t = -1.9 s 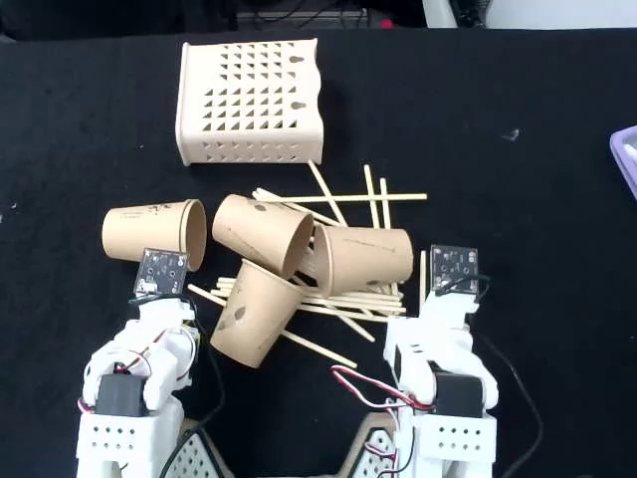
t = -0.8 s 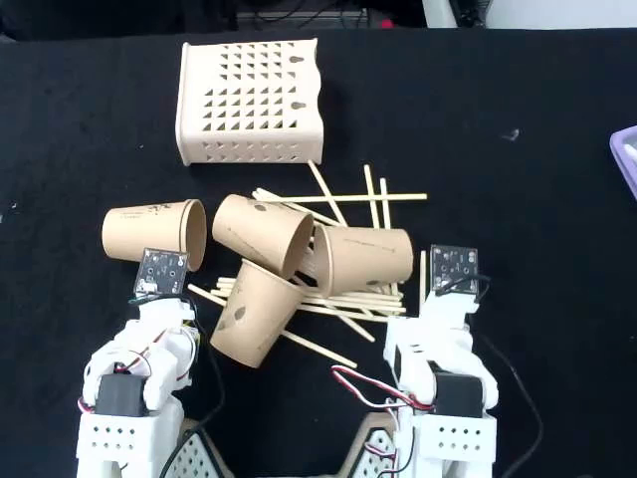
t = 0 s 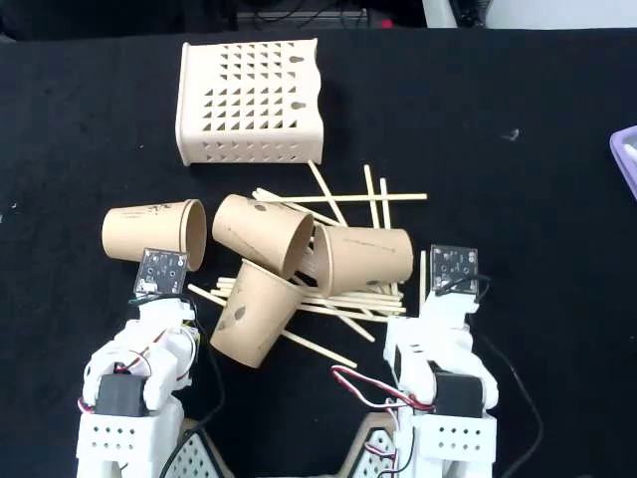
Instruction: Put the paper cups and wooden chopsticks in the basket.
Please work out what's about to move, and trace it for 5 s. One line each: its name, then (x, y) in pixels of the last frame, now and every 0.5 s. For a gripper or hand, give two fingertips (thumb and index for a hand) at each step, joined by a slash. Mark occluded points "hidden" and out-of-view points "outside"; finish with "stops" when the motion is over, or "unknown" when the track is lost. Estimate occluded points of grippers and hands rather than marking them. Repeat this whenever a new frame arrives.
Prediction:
left gripper: (183, 324)/(191, 326) (183, 324)/(191, 326) (183, 324)/(191, 326) (183, 324)/(191, 326) (180, 324)/(188, 326) (142, 311)/(151, 313) (94, 257)/(107, 258) (118, 186)/(147, 183) (141, 116)/(187, 109) (160, 113)/(190, 107) (167, 110)/(190, 106)
right gripper: (410, 319)/(420, 319) (410, 319)/(420, 319) (410, 319)/(420, 319) (410, 319)/(420, 319) (410, 319)/(420, 319) (412, 300)/(423, 300) (433, 236)/(450, 234) (425, 192)/(464, 191) (418, 147)/(478, 147) (398, 183)/(444, 184) (390, 197)/(430, 199)

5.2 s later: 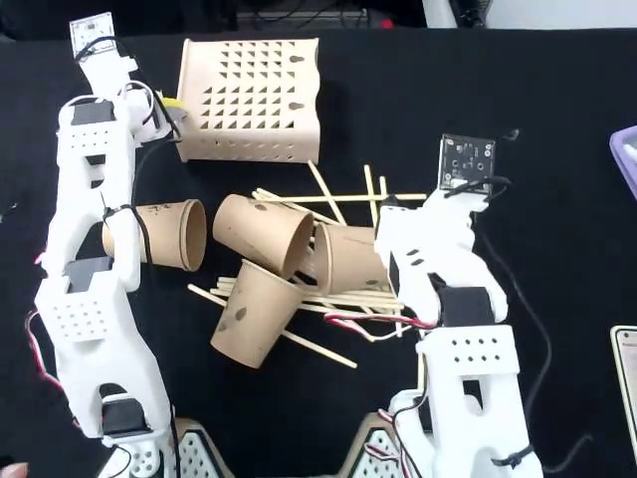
beige plastic basket: (249, 102) (249, 101) (236, 94) (216, 85) (178, 79) (163, 77) (162, 77) (171, 78) (218, 82) (267, 92) (299, 104)
left gripper: (166, 110)/(190, 106) (170, 100)/(198, 91) (158, 98)/(180, 92) (138, 102)/(152, 100) (99, 126)/(116, 125) (99, 116)/(120, 111) (125, 83)/(150, 69) (143, 69)/(160, 57) (183, 78)/(194, 75) (226, 95)/(237, 96) (256, 111)/(266, 112)
right gripper: (390, 197)/(430, 199) (390, 197)/(430, 199) (389, 198)/(429, 200) (388, 199)/(428, 201) (388, 199)/(428, 201) (386, 201)/(426, 203) (383, 205)/(422, 206) (381, 206)/(420, 207) (399, 187)/(440, 189) (391, 129)/(435, 128) (368, 81)/(411, 77)
hand on the left: (23, 467)/(30, 476) (28, 425)/(45, 441) outside outside outside outside outside outside outside outside outside

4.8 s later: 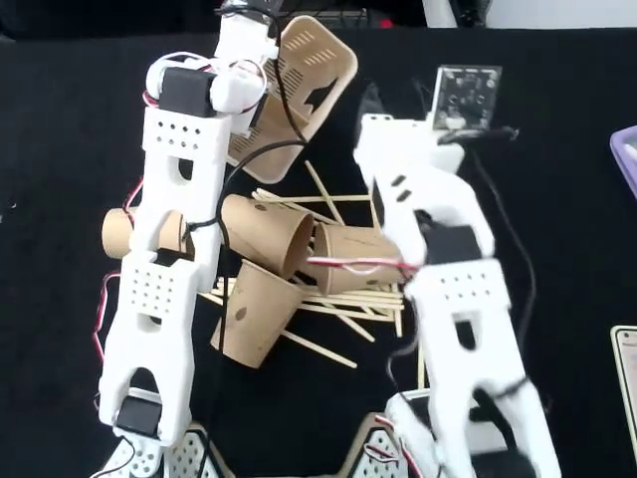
beige plastic basket: (289, 100) (314, 112) (310, 126) (295, 126) (287, 125) (285, 125) (276, 126) (265, 154) (268, 177) (270, 160) (269, 132)
brown paper cup: (264, 235) (264, 235) (264, 235) (264, 235) (264, 235) (264, 235) (264, 235) (264, 236) (263, 246) (260, 250) (260, 250)
left gripper: (247, 105)/(257, 106) (269, 119)/(279, 121) (270, 131)/(281, 132) (253, 107)/(277, 100) (227, 116)/(259, 106) (193, 145)/(230, 137) (198, 161)/(234, 154) (196, 174)/(214, 173) (195, 183)/(213, 182) (196, 156)/(214, 154) (198, 115)/(214, 112)
right gripper: (372, 85)/(417, 80) (361, 77)/(403, 74) (356, 80)/(386, 80) (352, 94)/(376, 94) (350, 102)/(369, 101) (348, 106)/(366, 105) (342, 113)/(359, 112) (331, 154)/(346, 151) (339, 182)/(354, 178) (343, 159)/(358, 157) (339, 109)/(353, 107)

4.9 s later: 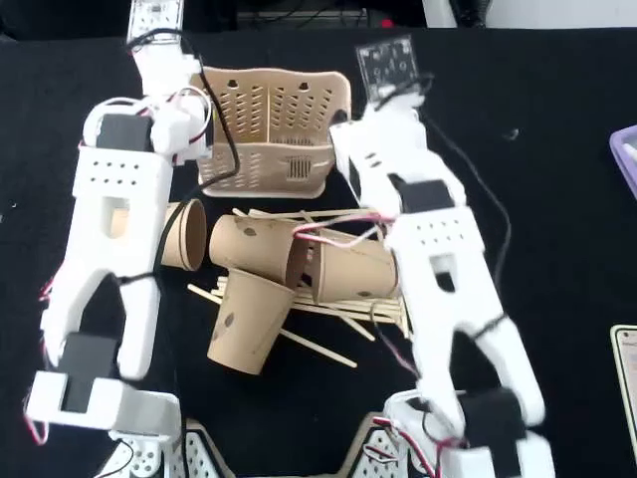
beige plastic basket: (269, 132) (269, 129) (268, 125) (263, 152) (261, 177) (264, 165) (267, 153) (271, 154) (275, 156) stops
nested brown paper cups: (155, 234) (155, 234) (155, 234) (155, 234) (154, 236) (146, 243) (139, 250) stops
brown paper cup: (353, 267) (353, 267) (353, 267) (354, 267) (356, 275) (366, 318) (376, 361) (378, 369) stops
brown paper cup: (260, 250) (260, 250) (260, 250) (260, 250) (259, 251) (254, 259) (249, 266) stops
brown paper cup: (250, 321) (250, 321) (250, 321) (250, 321) (250, 323) (251, 334) (253, 344) stops
left gripper: (198, 117)/(214, 115) (197, 106)/(214, 103) (196, 98)/(212, 95) (195, 124)/(211, 122) (194, 151)/(210, 149) (191, 148)/(207, 146) (187, 146)/(204, 143) (193, 136)/(215, 132) (184, 119)/(212, 115) (162, 142)/(198, 138) (154, 211)/(194, 207)
right gripper: (339, 111)/(353, 109) (339, 101)/(352, 99) (335, 91)/(348, 89) (332, 132)/(346, 129) (333, 174)/(347, 171) (337, 160)/(353, 157) (342, 146)/(359, 143) (344, 122)/(363, 119) (363, 92)/(387, 89) (389, 98)/(418, 95) (396, 165)/(423, 160)

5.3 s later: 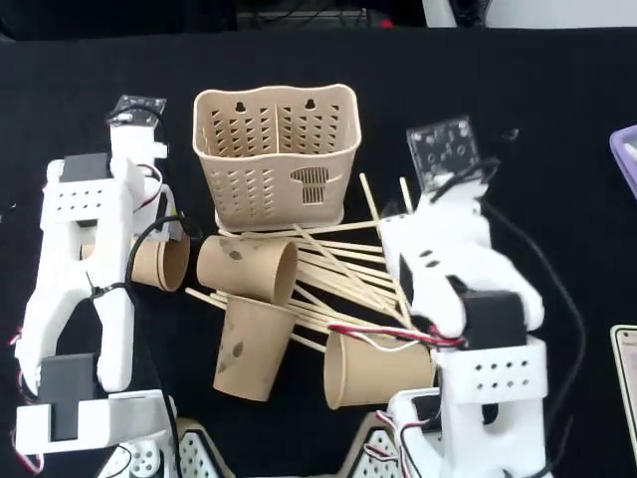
nested brown paper cups: (137, 252) (132, 254) (120, 217) (141, 131) (198, 84) (220, 108) (238, 127) stops
left gripper: (165, 237)/(197, 232) (153, 232)/(173, 227) (114, 194)/(129, 189) (103, 131)/(117, 124) (151, 84)/(168, 77) (161, 84)/(192, 77) (170, 100)/(211, 92) (174, 178)/(207, 171) (178, 256)/(204, 250) (176, 288)/(196, 283) (172, 290)/(186, 286)
right gripper: (389, 205)/(412, 200) (385, 229)/(402, 226) (384, 239)/(398, 237) (384, 238)/(397, 237) (384, 238)/(397, 237) (384, 238)/(397, 237) (380, 242)/(393, 240) (360, 263)/(372, 255) (340, 283)/(352, 271) (333, 307)/(346, 291) (336, 332)/(350, 316)

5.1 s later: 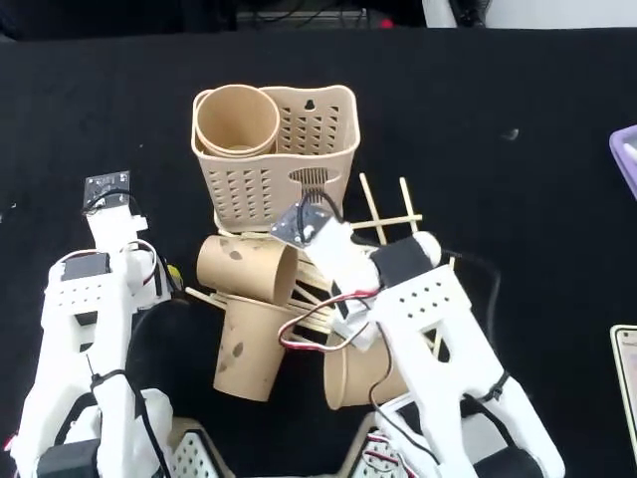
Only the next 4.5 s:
brown paper cup: (378, 369) (378, 369) (378, 369) (387, 369) (389, 331) (383, 295) (381, 283) (358, 237) (300, 178) (241, 119)
right gripper: (336, 337)/(351, 321) (328, 360)/(346, 348) (334, 363)/(349, 353) (352, 357)/(365, 348) (381, 319)/(393, 311) (396, 286)/(408, 278) (398, 275)/(409, 268) (380, 232)/(392, 225) (325, 164)/(340, 158) (271, 97)/(288, 91)

